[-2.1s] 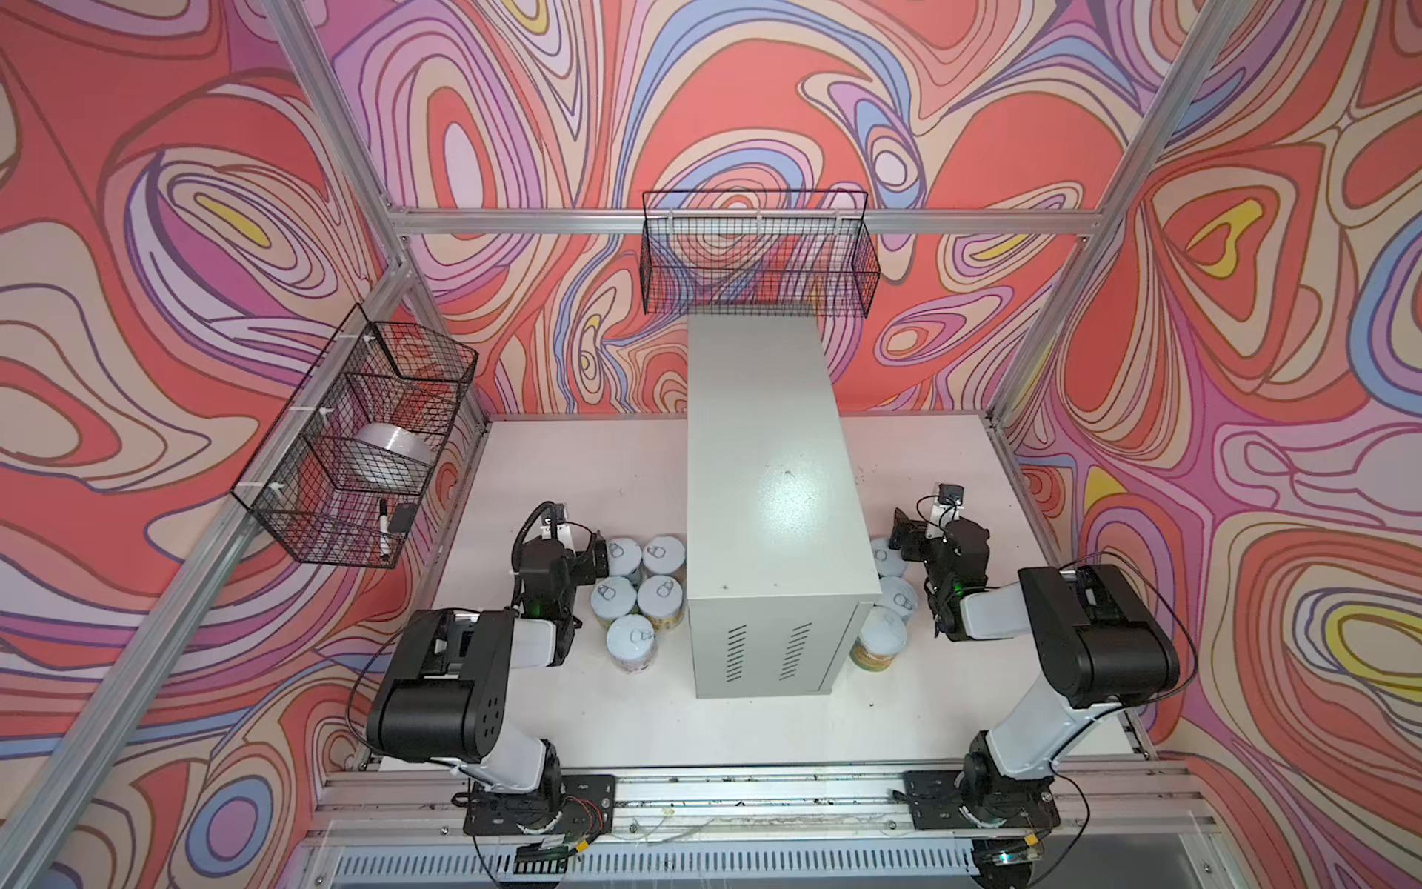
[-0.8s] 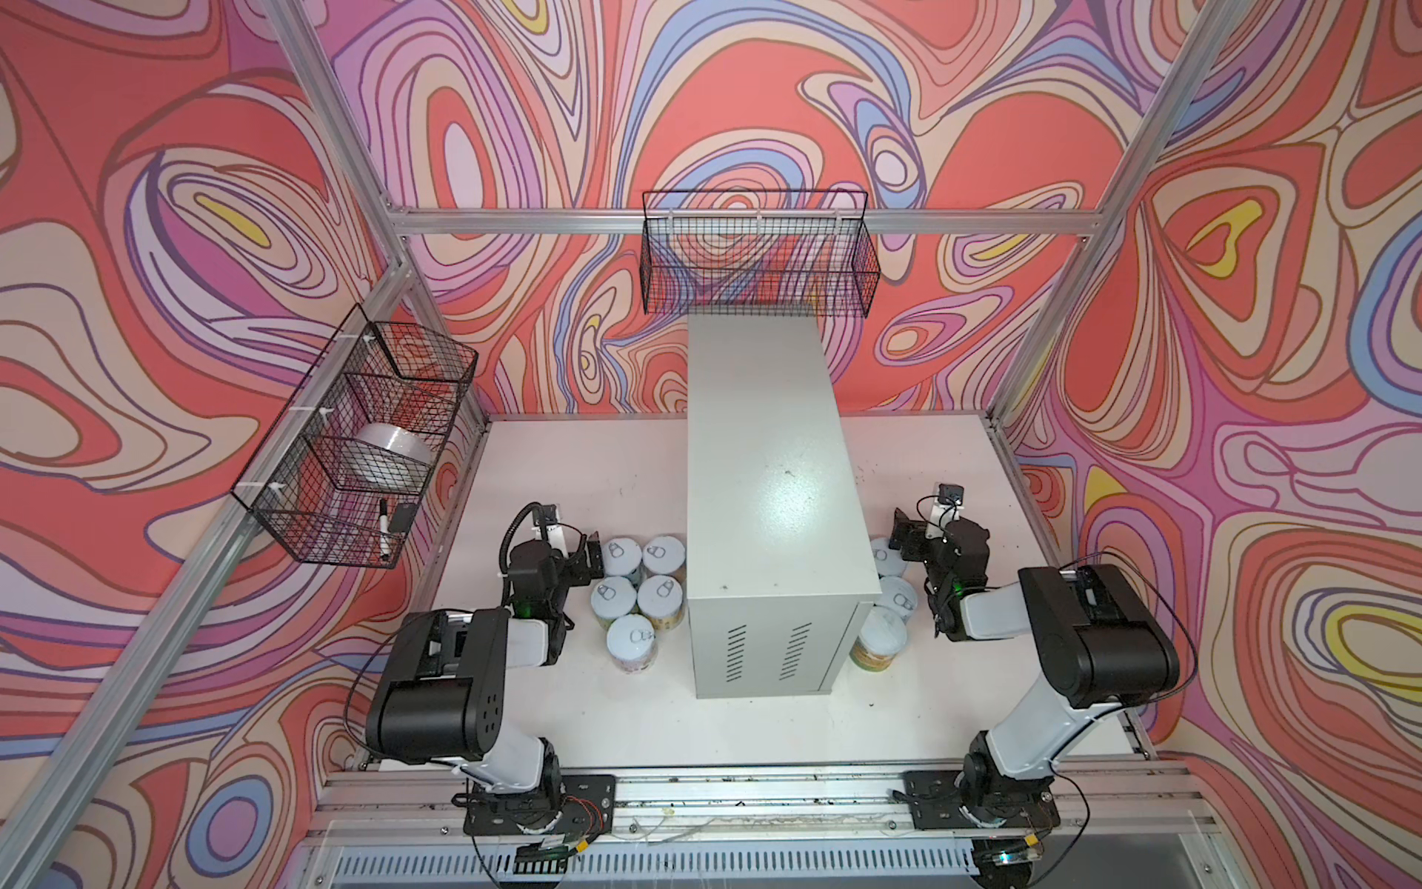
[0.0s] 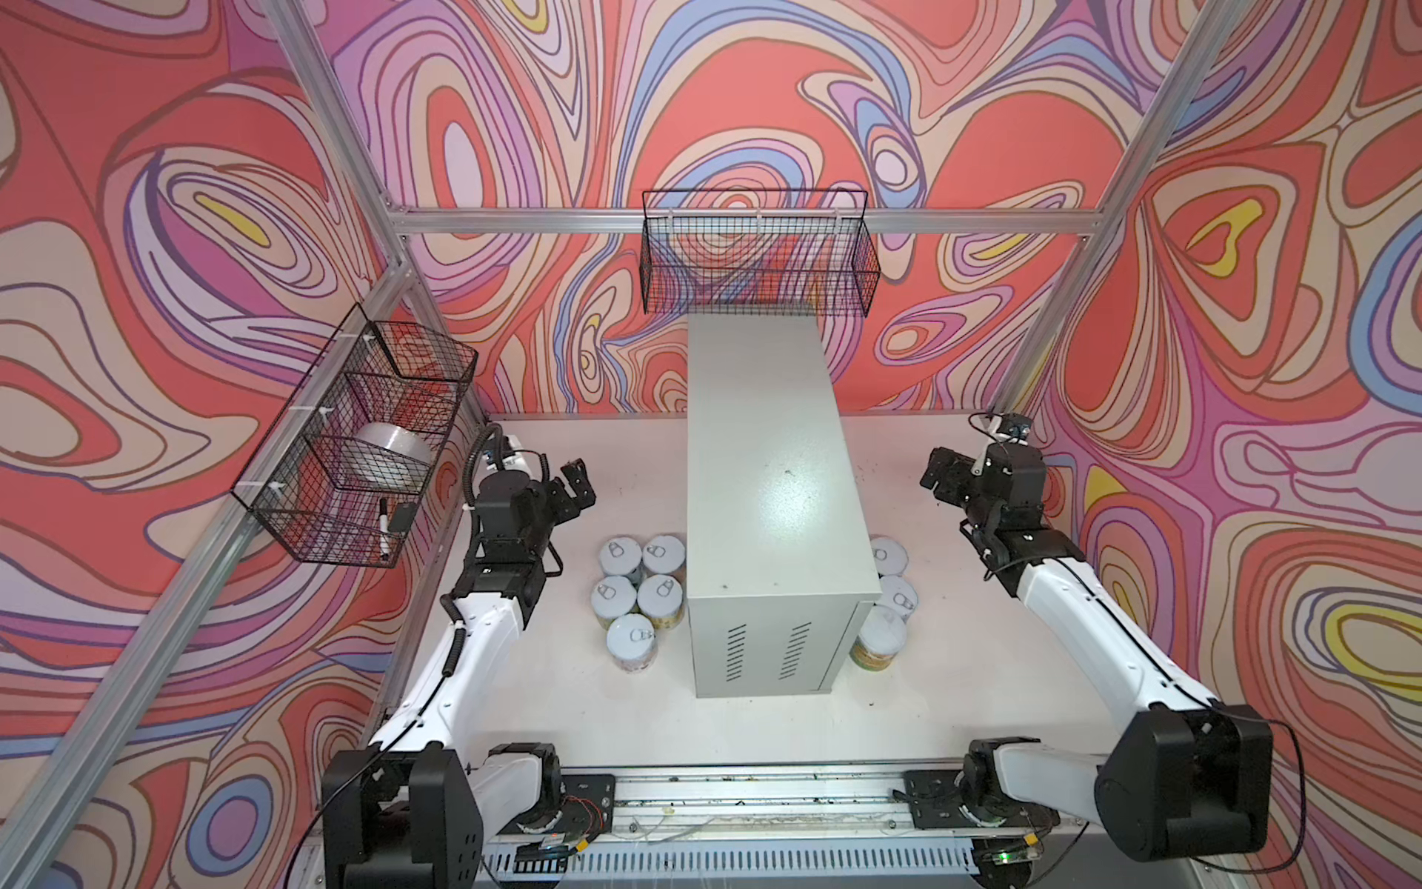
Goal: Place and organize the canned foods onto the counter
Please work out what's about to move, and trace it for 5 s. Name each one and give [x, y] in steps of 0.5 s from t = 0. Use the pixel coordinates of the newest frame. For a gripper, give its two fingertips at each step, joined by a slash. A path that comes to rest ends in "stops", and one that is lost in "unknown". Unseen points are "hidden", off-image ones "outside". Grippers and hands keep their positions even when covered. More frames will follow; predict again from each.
yellow can with white lid: [878, 640] [878, 640] [878, 640] [878, 640] [877, 640] [876, 639] [878, 632] [884, 619] hidden [873, 422] [836, 424]
robot's left gripper: [533, 486]/[585, 465] [600, 523]/[654, 516] [602, 546]/[657, 541] [606, 547]/[661, 542] [609, 553]/[661, 547] [611, 554]/[662, 546] [612, 556]/[661, 548] [608, 553]/[657, 545] [601, 529]/[653, 523] stops
robot's right gripper: [931, 454]/[983, 473] [895, 539]/[946, 554] [864, 597]/[921, 607] [861, 625]/[917, 633] [852, 632]/[903, 642] [850, 632]/[897, 644] [855, 629]/[898, 640] [864, 608]/[909, 620] [914, 506]/[970, 513] [860, 423]/[915, 420] [813, 423]/[865, 415]

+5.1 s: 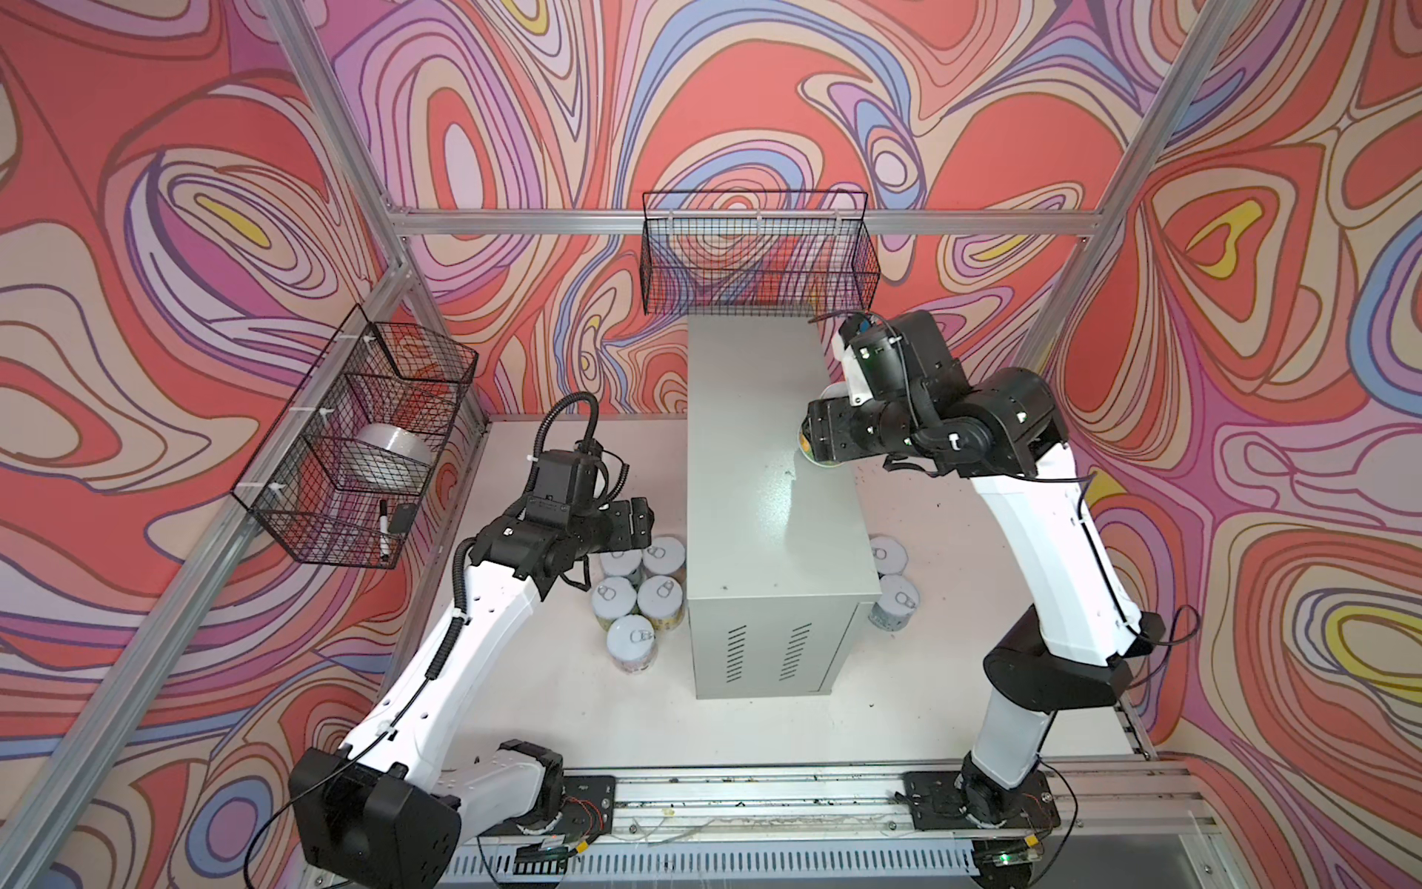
yellow can with white lid: [827, 424] [811, 423] [807, 425] [805, 423] [799, 417] [794, 378] [776, 351] [755, 329] [738, 319] stops
robot's right gripper: [806, 428]/[858, 420] [792, 427]/[842, 419] [769, 413]/[830, 402] [776, 426]/[838, 413] [789, 440]/[833, 433] [780, 401]/[818, 399] [773, 362]/[809, 360] [746, 354]/[780, 350] [730, 342]/[760, 340] [723, 338]/[753, 337] [776, 346]/[816, 346]

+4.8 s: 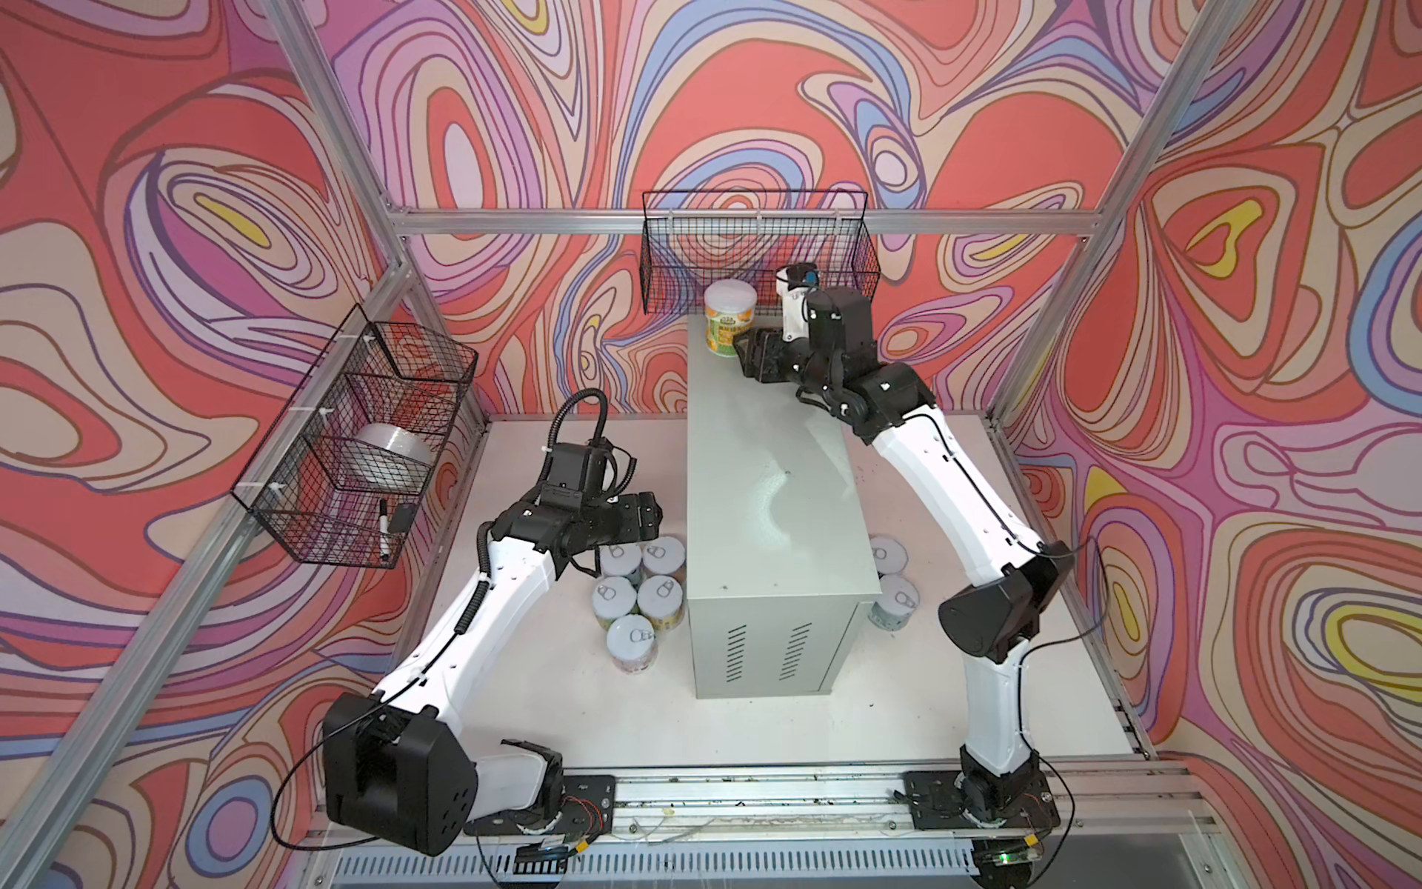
robot's left gripper: [612, 520]/[660, 514] [607, 524]/[657, 520] [596, 615]/[657, 608] [591, 652]/[650, 639] [608, 645]/[659, 636] [610, 647]/[658, 637] [615, 646]/[655, 637] [608, 659]/[650, 652] [595, 557]/[646, 559] [605, 457]/[661, 471] [666, 436]/[718, 453]
robot's right gripper: [736, 338]/[772, 338] [882, 401]/[935, 408] [897, 540]/[952, 554] [880, 546]/[934, 559] [880, 546]/[934, 559] [869, 544]/[920, 557] [865, 540]/[916, 552] [863, 539]/[914, 550] [885, 526]/[937, 540] stops

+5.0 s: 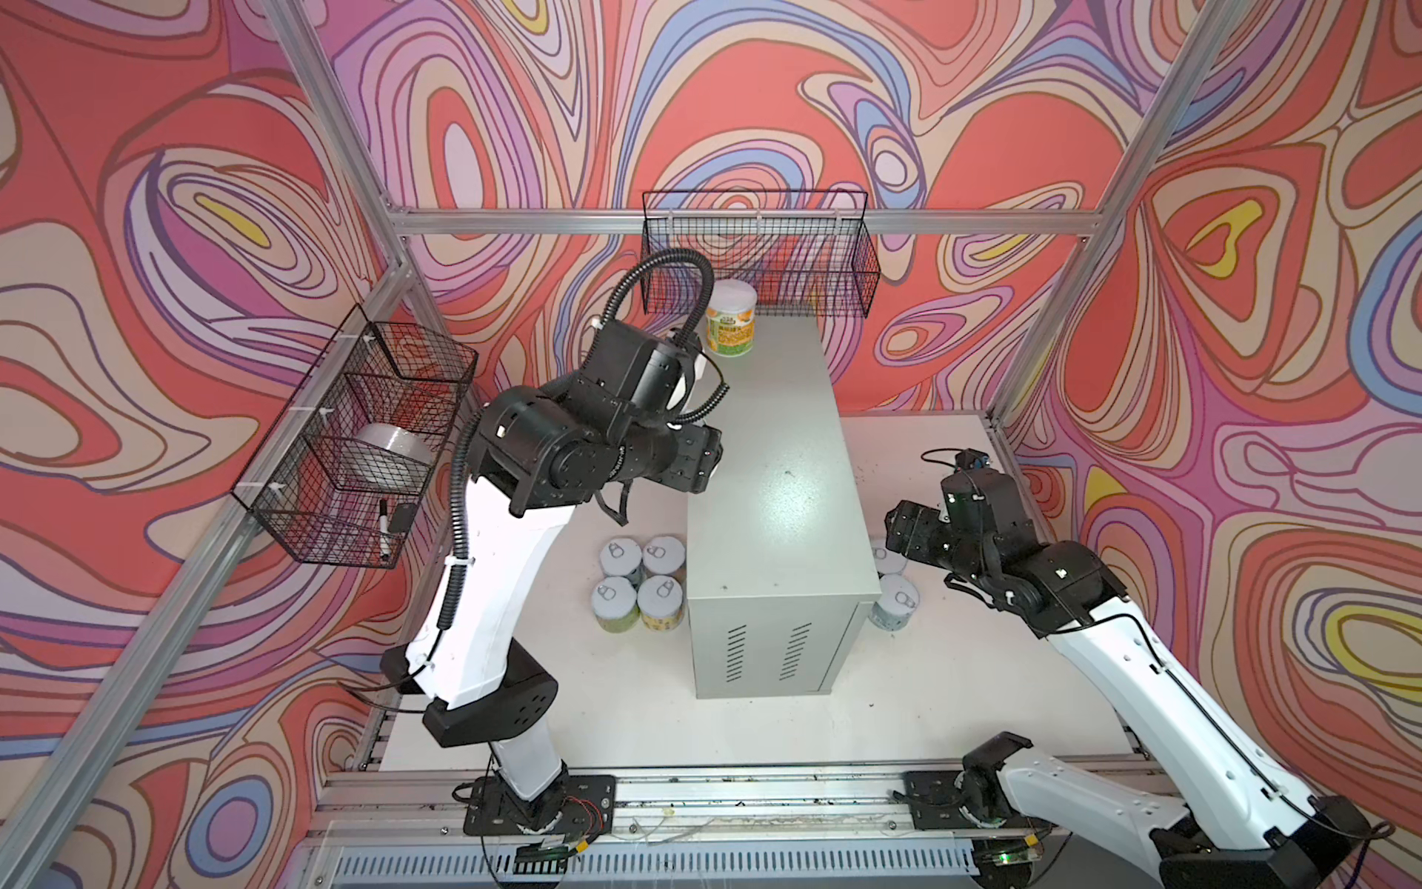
pink pull-tab can: hidden hidden hidden hidden [753, 460] [753, 460] [753, 458] [754, 442] [772, 407] [778, 377] [783, 346]
robot's left gripper: [666, 436]/[717, 453] [725, 440]/[773, 461] [736, 443]/[784, 463] [737, 430]/[802, 458] [692, 373]/[763, 396] [598, 429]/[663, 431] [623, 456]/[677, 452] [638, 453]/[687, 450] stops
robot's right gripper: [888, 517]/[940, 531] [887, 516]/[937, 531] [888, 509]/[939, 524] [891, 490]/[944, 505] [863, 450]/[907, 448] [773, 466]/[812, 439] [736, 479]/[776, 452] [735, 459]/[774, 438] [761, 415]/[803, 403] [768, 372]/[809, 366] [765, 347]/[806, 343]

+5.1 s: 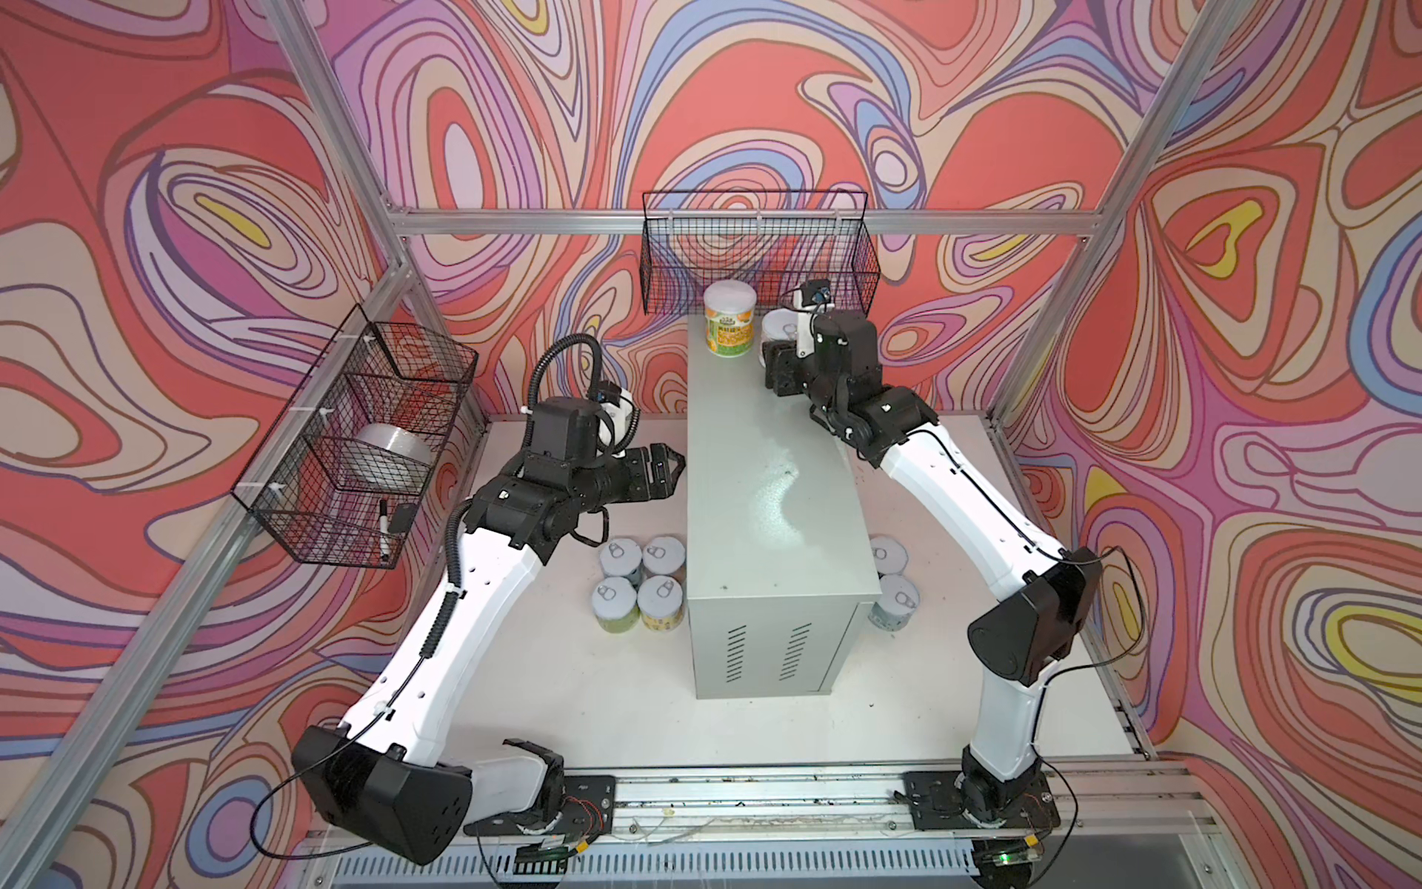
robot's left gripper: [635, 466]/[683, 462] [635, 468]/[681, 463] [633, 469]/[684, 465] [624, 493]/[678, 487] [615, 544]/[667, 539] [626, 586]/[678, 585] stops
robot's right gripper: [767, 345]/[808, 341] [769, 335]/[810, 331] [763, 333]/[815, 329] [820, 336]/[878, 338] [914, 445]/[979, 455] [889, 570]/[946, 584] [876, 586]/[928, 607] [874, 579]/[924, 600] [878, 589]/[926, 609] [879, 600]/[922, 621] [882, 603]/[921, 621]

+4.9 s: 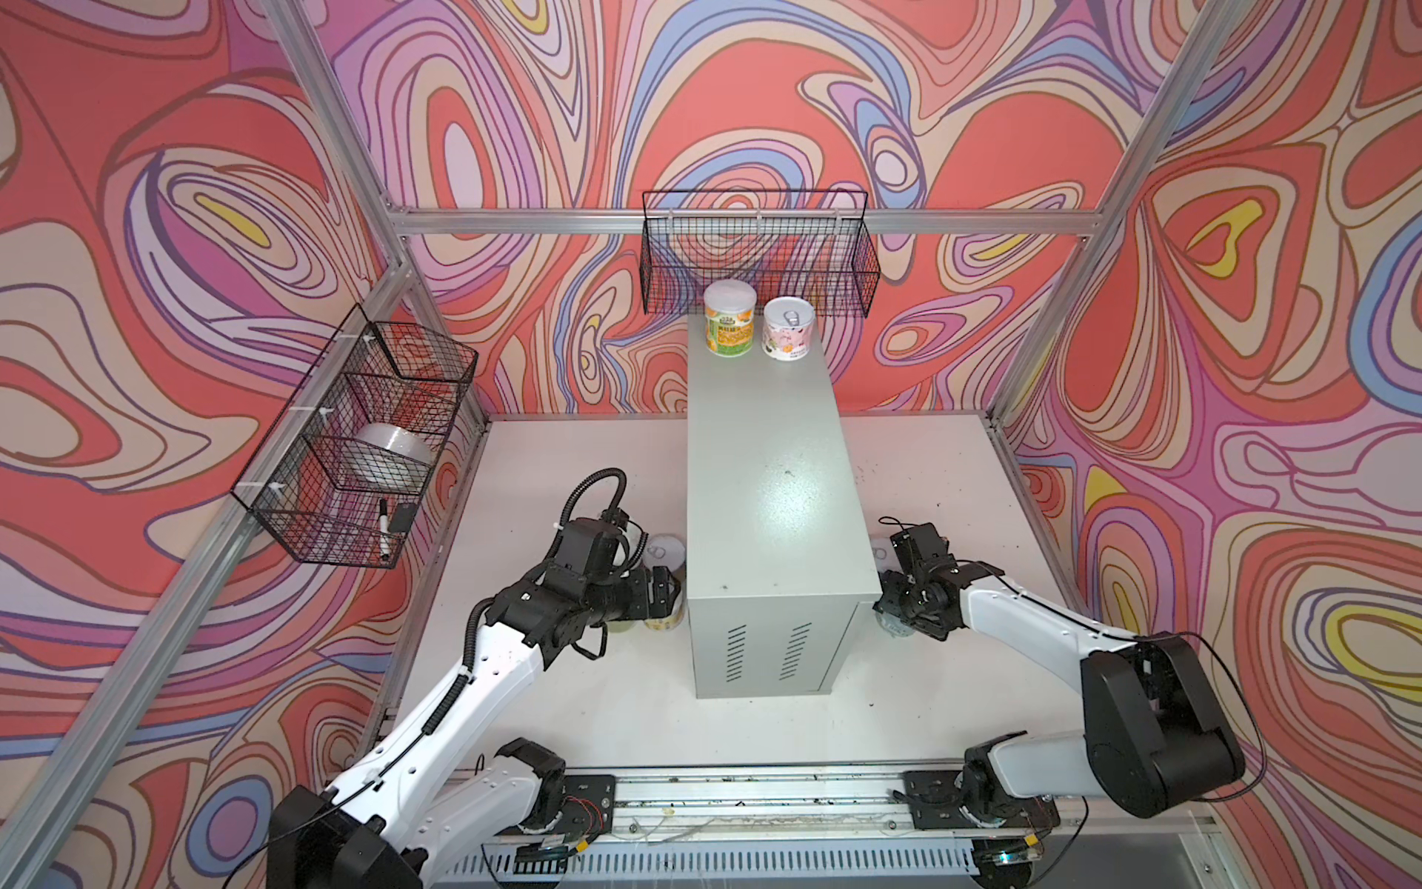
pale blue pull-tab can: [898, 609] [911, 589] hidden hidden hidden [812, 440] [804, 442] [797, 441] [792, 438] [766, 415] [740, 382]
robot's left gripper: [629, 590]/[678, 587] [637, 581]/[686, 579] [609, 542]/[664, 541] [594, 524]/[650, 522] [599, 521]/[654, 519] [602, 526]/[656, 523] stops
robot's right gripper: [881, 601]/[919, 619] [890, 581]/[931, 596] [907, 510]/[953, 518] [907, 457]/[953, 462] [856, 445]/[903, 441] [780, 450]/[826, 434] [759, 452]/[817, 429] [765, 448]/[825, 429] [769, 455]/[819, 442] [748, 428]/[792, 418] [724, 383]/[767, 376]

